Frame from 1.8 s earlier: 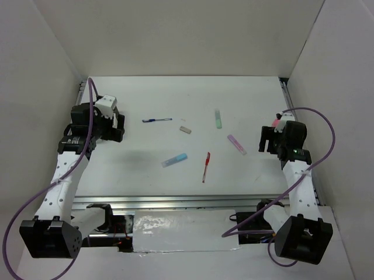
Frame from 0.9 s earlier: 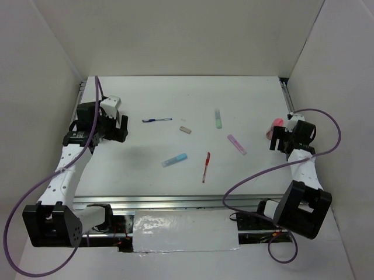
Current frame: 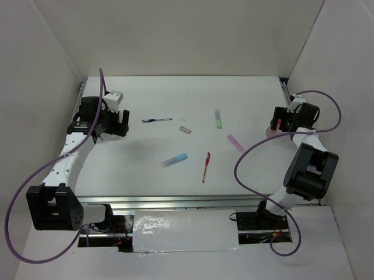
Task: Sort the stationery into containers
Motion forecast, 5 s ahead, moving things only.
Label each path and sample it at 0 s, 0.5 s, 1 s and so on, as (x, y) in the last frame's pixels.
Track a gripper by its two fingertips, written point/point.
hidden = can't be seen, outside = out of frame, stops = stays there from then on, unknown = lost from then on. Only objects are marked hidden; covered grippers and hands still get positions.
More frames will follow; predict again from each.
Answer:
pink-capped bottle: (275, 128) (275, 128) (269, 123) (206, 107) (169, 126) (164, 134) stops
robot's left gripper: (110, 123)/(128, 128) (110, 123)/(128, 128) (110, 122)/(128, 127) (106, 117)/(124, 121) (101, 120)/(119, 121) (102, 123)/(120, 123) (109, 129)/(126, 132) (143, 136)/(156, 144) (157, 126)/(169, 133) (163, 124)/(172, 130) (163, 124)/(170, 129)
robot's right gripper: (271, 123)/(287, 124) (269, 121)/(282, 122) (268, 121)/(277, 121) (192, 96)/(199, 90) (158, 134)/(163, 127) (158, 135)/(165, 126) (154, 128)/(165, 116) (202, 100)/(218, 94) (221, 103)/(237, 101) (223, 106)/(239, 104) (223, 107)/(240, 105)

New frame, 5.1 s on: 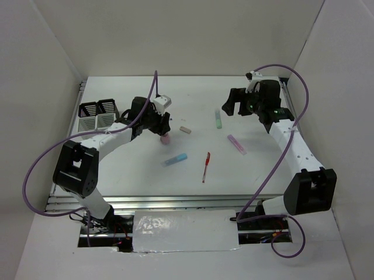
pink-capped bottle: (164, 134) (154, 127) (91, 95) (83, 97) (82, 99) (86, 105) (88, 110) stops
robot's left gripper: (163, 124)/(170, 129) (155, 120)/(162, 124) (85, 83)/(96, 83) (74, 86)/(84, 86) (75, 88)/(85, 88) (79, 97)/(89, 96) (85, 105)/(94, 104) (82, 103)/(98, 102) (104, 75)/(119, 81) (159, 104)/(163, 109) (164, 116)/(167, 120)
robot's right gripper: (223, 107)/(240, 105) (225, 106)/(241, 105) (224, 111)/(240, 109) (222, 111)/(239, 109) (222, 112)/(238, 110) (222, 113)/(238, 111) (222, 113)/(238, 111) (221, 113)/(237, 110) (222, 118)/(237, 114) (223, 128)/(238, 125) (224, 132)/(238, 128)

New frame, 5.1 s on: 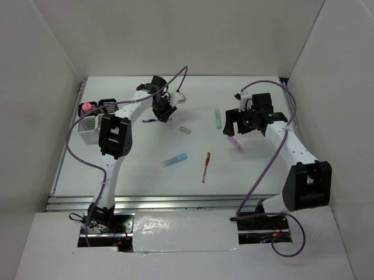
blue pen: (157, 120) (155, 129) (158, 107) (172, 133) (178, 139) (181, 144) (181, 142) (187, 110) (179, 117) (172, 113) (142, 97)
robot's left gripper: (164, 118)/(166, 122) (163, 126)/(163, 126) (163, 100)/(163, 101) (176, 128)/(176, 128) (184, 134)/(184, 134) (185, 137)/(185, 137) (178, 136)/(189, 134) (149, 98)/(156, 99) (169, 95)/(174, 101) (180, 104)/(181, 105) (138, 76)/(139, 76)
robot's right gripper: (224, 132)/(238, 128) (223, 133)/(236, 129) (214, 128)/(226, 112) (191, 148)/(191, 130) (175, 157)/(172, 144) (173, 147)/(172, 142) (176, 144)/(176, 143) (181, 105)/(182, 104) (172, 118)/(172, 117) (170, 119)/(170, 118) (192, 116)/(200, 112)

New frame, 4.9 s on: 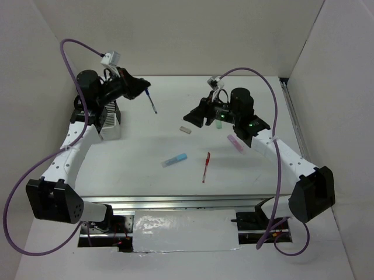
blue pen: (150, 98) (116, 93) (107, 93) (106, 96) (107, 108) (108, 111) (108, 111) (108, 111) (108, 111) hidden hidden
red pen: (206, 167) (206, 167) (206, 167) (206, 167) (205, 167) (205, 163) (206, 153) stops
robot's left gripper: (150, 83)/(150, 83) (114, 79)/(116, 79) (101, 75)/(103, 74) (100, 81)/(102, 81) (99, 86)/(108, 85) (100, 83)/(111, 82) (100, 81)/(112, 80) (100, 80)/(112, 78) (101, 85)/(113, 84) (110, 89)/(123, 90) (112, 95)/(125, 96)
robot's right gripper: (184, 117)/(190, 112) (209, 137)/(217, 136) (209, 147)/(216, 146) (205, 157)/(212, 156) (203, 159)/(208, 158) (202, 157)/(203, 157) (202, 145)/(209, 143) (205, 154)/(211, 152) (205, 156)/(209, 155) (203, 158)/(207, 157) (204, 158)/(205, 158)

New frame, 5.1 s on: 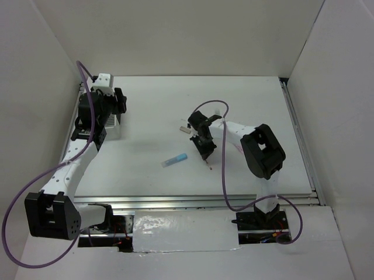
red pen: (204, 156) (199, 125) (188, 125) (173, 120) (143, 105) (115, 92) (106, 95) (108, 110) hidden hidden hidden
robot's left gripper: (113, 96)/(126, 97) (140, 103)/(148, 103) (164, 109)/(171, 110) (173, 114)/(177, 114) (165, 108)/(166, 108) (108, 81)/(110, 81) (102, 84)/(103, 84) (100, 94)/(110, 93) (111, 89)/(126, 92) (128, 111)/(141, 117) (130, 115)/(143, 122)
robot's right gripper: (205, 158)/(205, 158) (200, 128)/(200, 127) (186, 129)/(187, 128) (182, 128)/(183, 128) (177, 130)/(187, 121) (198, 130)/(208, 126) (206, 127)/(216, 124) (211, 128)/(221, 126) (194, 144)/(200, 138) (184, 161)/(186, 154) (185, 161)/(187, 153)

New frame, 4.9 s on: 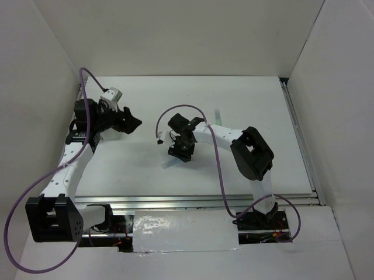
blue highlighter: (174, 161) (174, 161) (174, 161) (174, 161) (167, 156) (118, 122) (87, 110) (79, 112) (81, 115) (90, 125) hidden
purple highlighter: hidden (237, 145) (237, 145) (237, 145) (237, 144) (238, 142) (240, 141) (238, 142) (233, 130) (218, 121) (192, 119)
robot's left gripper: (129, 115)/(142, 121) (160, 131)/(170, 141) (179, 148)/(187, 159) (174, 155)/(180, 163) (175, 152)/(178, 155) (115, 93)/(120, 94) (79, 111)/(85, 109) (73, 106)/(79, 105) (75, 108)/(81, 106) (75, 108)/(91, 104) (148, 97)/(155, 100)
robot's right gripper: (185, 161)/(186, 154) (209, 142)/(216, 136) (232, 142)/(241, 140) (236, 143)/(246, 142) (236, 145)/(246, 143) (237, 148)/(246, 145) (240, 143)/(244, 142) (237, 145)/(240, 143) (232, 135)/(235, 134) (218, 126)/(221, 125) (189, 122)/(191, 119)

